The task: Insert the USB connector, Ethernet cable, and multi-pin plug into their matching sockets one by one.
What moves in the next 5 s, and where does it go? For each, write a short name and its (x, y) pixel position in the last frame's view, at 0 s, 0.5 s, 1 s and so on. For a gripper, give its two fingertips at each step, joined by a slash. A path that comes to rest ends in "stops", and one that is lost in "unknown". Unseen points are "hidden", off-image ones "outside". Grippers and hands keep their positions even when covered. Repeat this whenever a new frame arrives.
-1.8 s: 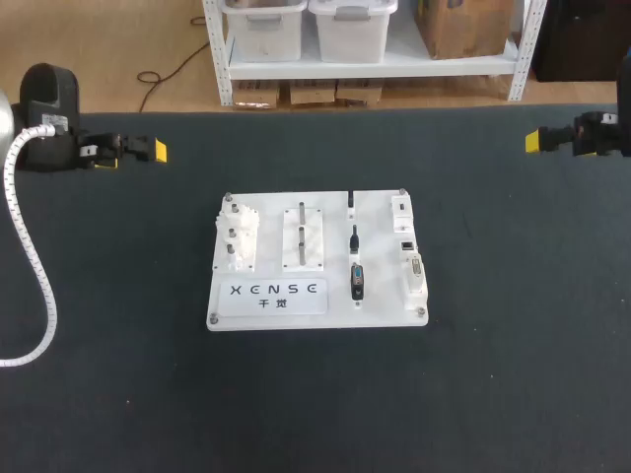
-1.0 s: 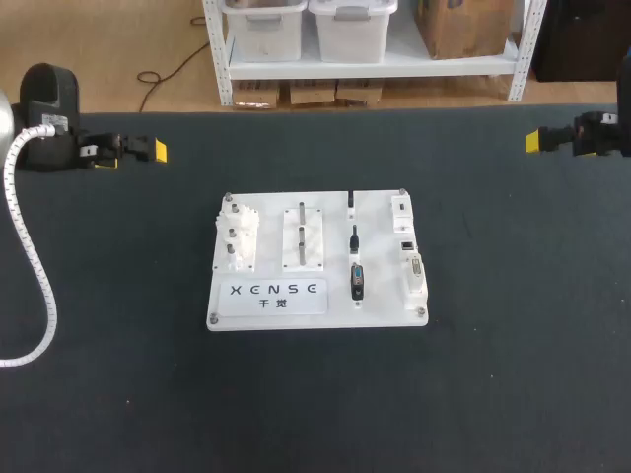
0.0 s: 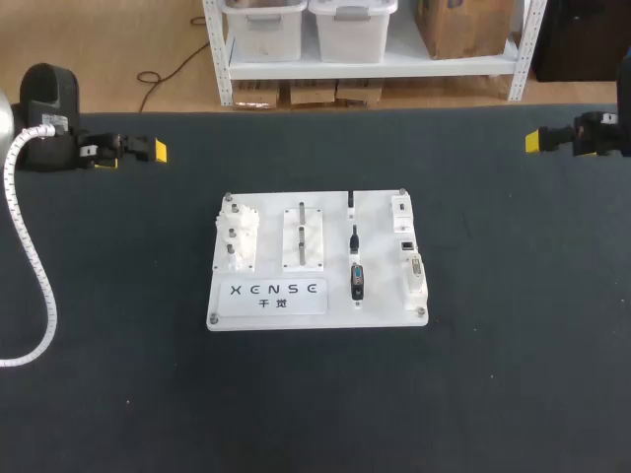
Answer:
small black USB connector: (351, 200) (351, 200) (351, 200) (351, 200) (351, 200) (351, 200) (351, 200) (351, 200) (352, 199) (349, 185) (386, 184)
robot's right gripper: (530, 147)/(573, 150) (518, 138)/(562, 137) (411, 137)/(466, 140) (346, 180)/(404, 179) (327, 191)/(383, 193) (328, 189)/(384, 192) (337, 193)/(391, 193) (339, 201)/(376, 200) (352, 198)/(357, 198) (350, 183)/(355, 183) (387, 184)/(393, 184)

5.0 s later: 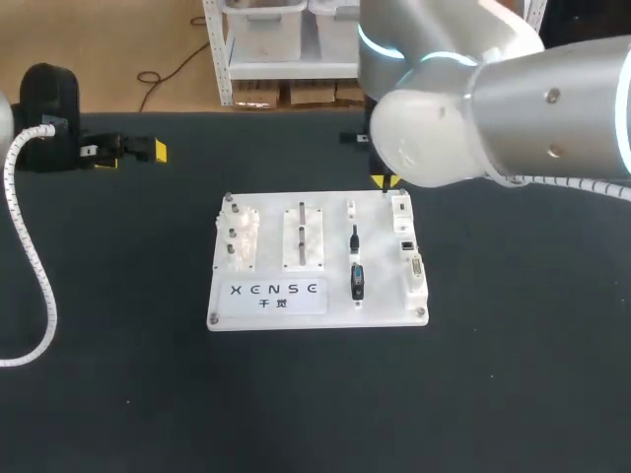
small black USB connector: (386, 184) (396, 192) (404, 198) (404, 198) (405, 199) (406, 200) (406, 200) (404, 200) (402, 200) (402, 200) hidden
robot's right gripper: (387, 184)/(393, 184) (404, 193)/(409, 193) (405, 196)/(410, 196) (404, 195)/(410, 195) (404, 198)/(409, 198) (405, 198)/(410, 198) (408, 200)/(414, 200) (406, 201)/(411, 201) (396, 186)/(426, 188) (379, 215)/(439, 214) (346, 229)/(406, 228)

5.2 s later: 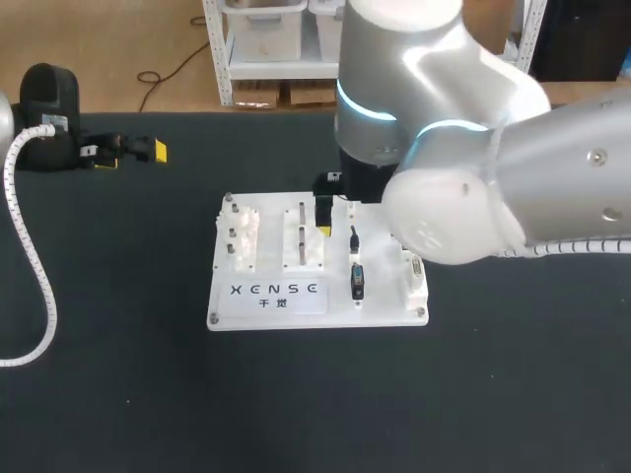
black Ethernet plug: (354, 240) (354, 240) (358, 230) (361, 221) (381, 224) (401, 228) (411, 234) stops
robot's right gripper: (334, 233)/(394, 232) (346, 243)/(384, 242) (356, 243)/(366, 242) (357, 224)/(365, 224) (404, 222)/(412, 222) (407, 228)/(416, 228) (408, 234)/(417, 235) (409, 235)/(417, 235) (410, 241)/(419, 241) (392, 222)/(425, 223) (355, 249)/(418, 248)

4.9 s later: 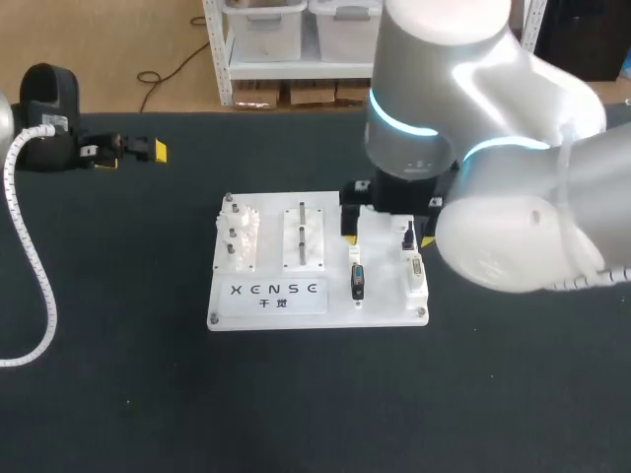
black and blue multi-pin plug: (357, 282) (357, 282) (357, 282) (357, 282) (371, 268) (385, 254) (399, 240) (420, 249) (419, 257) stops
robot's right gripper: (361, 238)/(424, 238) (336, 274)/(400, 273) (343, 287)/(382, 287) (350, 282)/(378, 283) (355, 280)/(366, 279) (357, 270)/(368, 270) (392, 239)/(403, 239) (415, 246)/(426, 246) (414, 255)/(425, 255) stops

